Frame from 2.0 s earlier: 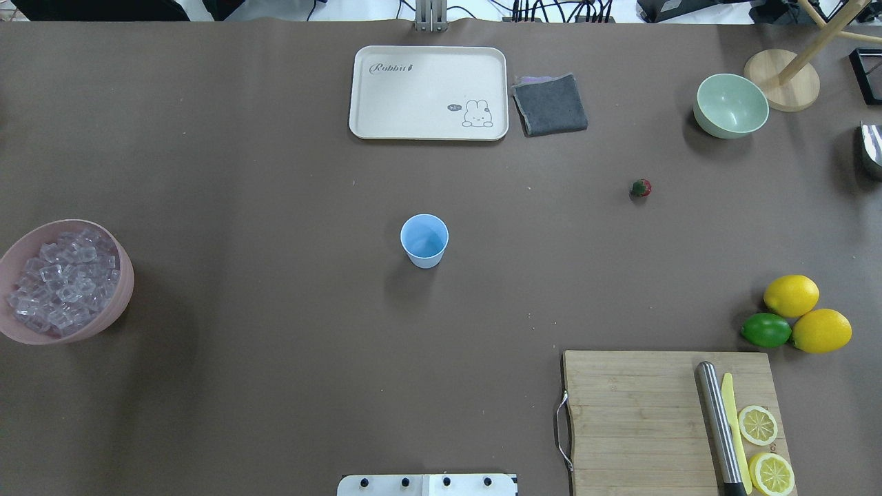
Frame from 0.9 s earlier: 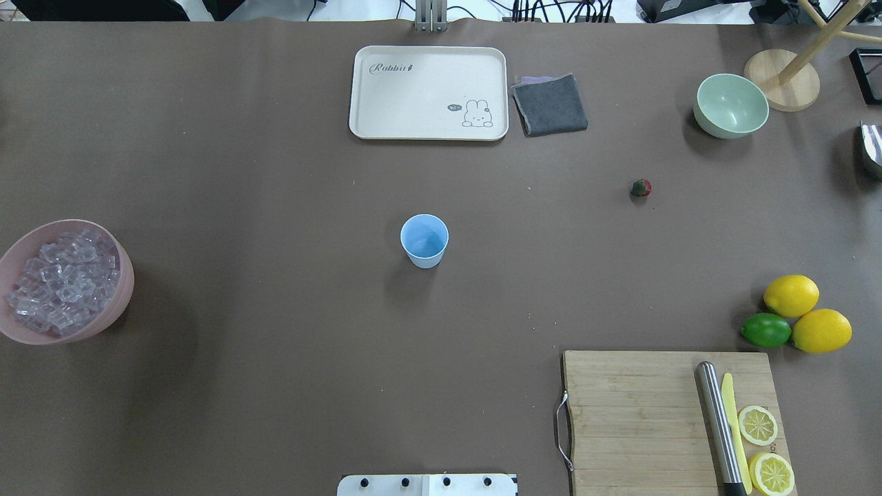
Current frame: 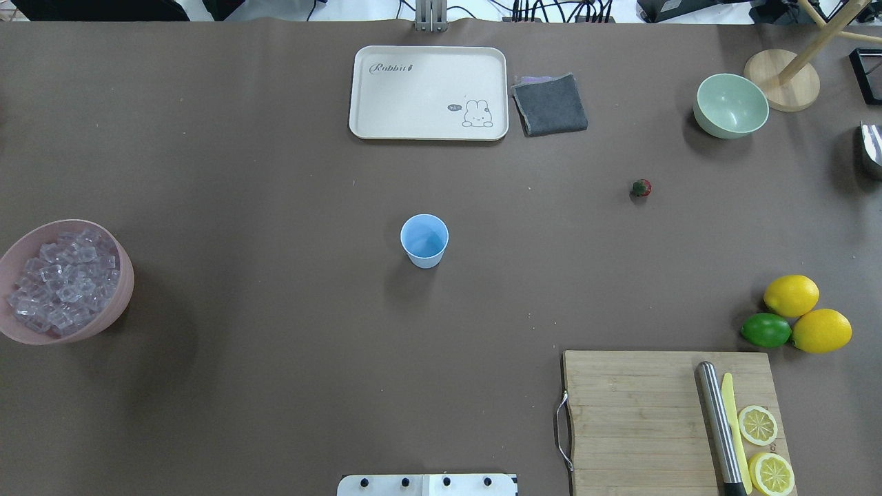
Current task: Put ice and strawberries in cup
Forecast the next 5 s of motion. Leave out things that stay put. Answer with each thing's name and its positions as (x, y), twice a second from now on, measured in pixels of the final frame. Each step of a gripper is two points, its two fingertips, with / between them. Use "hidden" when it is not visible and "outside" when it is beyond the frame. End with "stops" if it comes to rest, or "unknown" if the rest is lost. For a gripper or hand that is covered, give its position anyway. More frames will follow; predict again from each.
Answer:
clear ice cube: (33, 303) (33, 303) (33, 303) (33, 303) (33, 303) (33, 303) (33, 303) (33, 303) (34, 301) (36, 299) (63, 257)
robot's left gripper: outside outside outside outside/(13, 263) (23, 256)/(47, 297) (19, 276)/(36, 318) (25, 285)/(39, 323) (29, 292)/(40, 326) (32, 297)/(40, 322) (34, 296)/(38, 311) (61, 253)/(69, 264)

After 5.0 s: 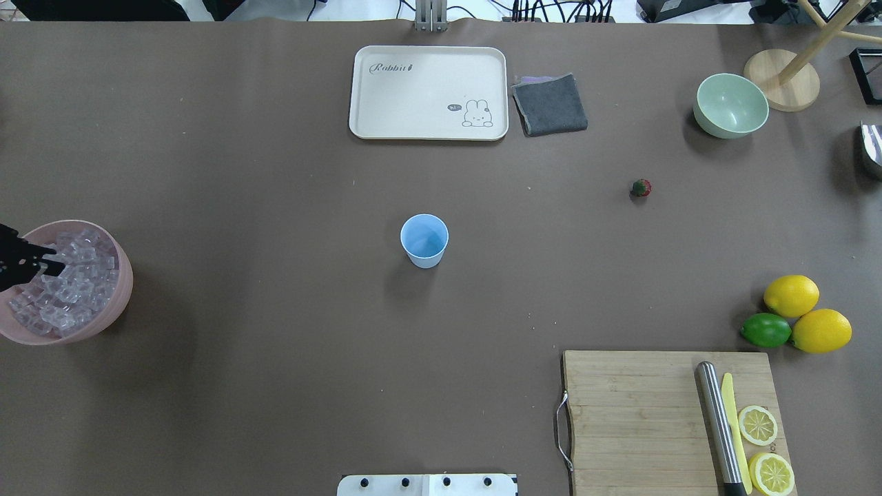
clear ice cube: (58, 259) (130, 224) (218, 212) (308, 201) (384, 199) (414, 223) (427, 240) stops
robot's left gripper: (55, 257)/(63, 269) (136, 217)/(147, 222) (240, 211)/(254, 214) (328, 200)/(344, 201) (385, 194)/(402, 195) (412, 218)/(428, 219) (416, 226)/(434, 227) (375, 216)/(426, 222) (285, 197)/(336, 208) (159, 190)/(207, 211) (42, 211)/(91, 235)

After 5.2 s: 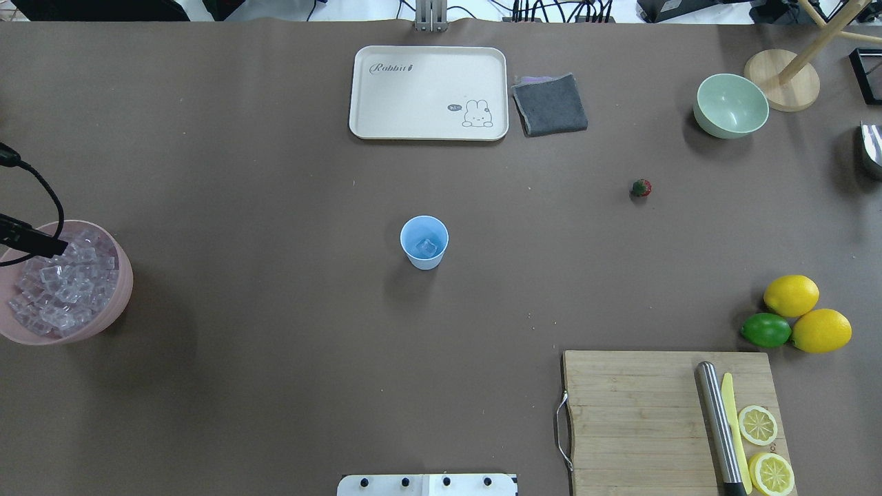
clear ice cube: (66, 282) (66, 282) (66, 282) (66, 282) (66, 282) (67, 284) (67, 285) (67, 284) (66, 282) (68, 266) (119, 224)
robot's left gripper: (10, 225)/(62, 248) (8, 237)/(58, 256) (27, 251)/(74, 266) (29, 259)/(76, 274) (35, 262)/(81, 277) (41, 265)/(85, 280) (52, 268)/(85, 280) (60, 269)/(83, 278) (60, 268)/(82, 277) (59, 254)/(80, 262) (116, 212)/(137, 216)

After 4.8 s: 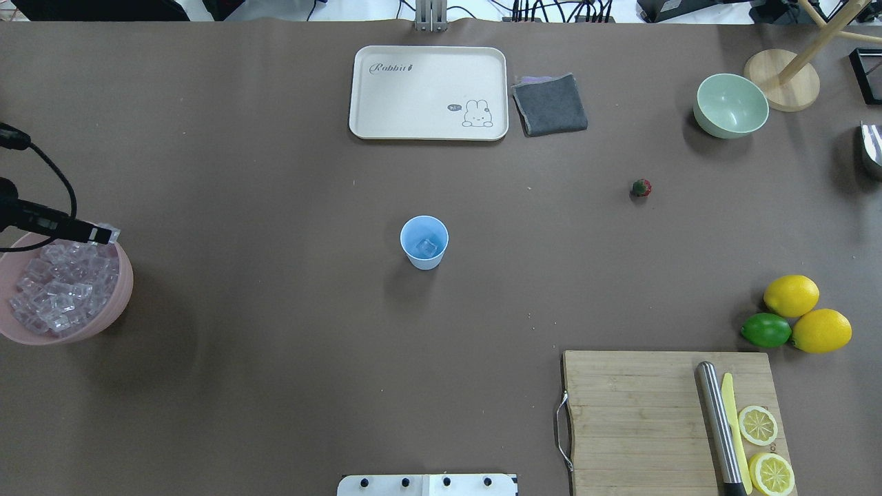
clear ice cube: (91, 241) (179, 200) (286, 199) (374, 212) (411, 226) (415, 242) stops
robot's left gripper: (90, 229)/(110, 236) (176, 192)/(197, 193) (286, 194)/(308, 190) (373, 207)/(396, 203) (415, 221)/(439, 217) (418, 227)/(444, 223) (393, 219)/(441, 210) (283, 185)/(337, 181) (81, 152)/(134, 167) outside outside
robot's right gripper: outside outside outside outside outside outside outside outside outside (840, 158)/outside (677, 155)/(728, 159)

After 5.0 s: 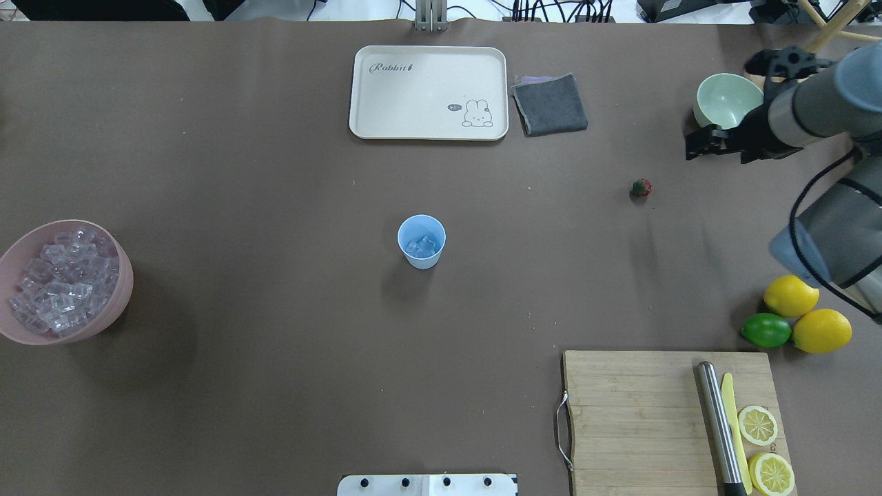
red strawberry: (641, 187) (641, 187) (641, 187) (635, 183) (599, 154) hidden hidden hidden hidden hidden (418, 240)
robot's right gripper: (686, 154)/(737, 158) (616, 172)/(662, 174) (617, 185)/(657, 186) (624, 184)/(641, 184) (590, 155)/(607, 157) (488, 157)/(507, 160) (425, 193)/(444, 196) (398, 217)/(419, 220) (380, 216)/(429, 222) (447, 199)/(503, 209) (559, 157)/(617, 162)

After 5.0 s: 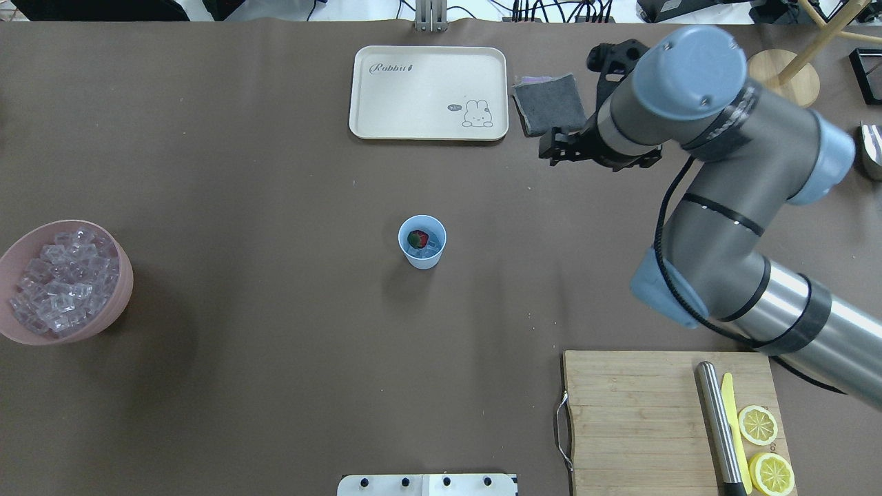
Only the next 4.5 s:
robot's right gripper: (551, 160)/(608, 165) (684, 132)/(742, 127) (830, 172)/outside outside outside outside outside outside outside outside

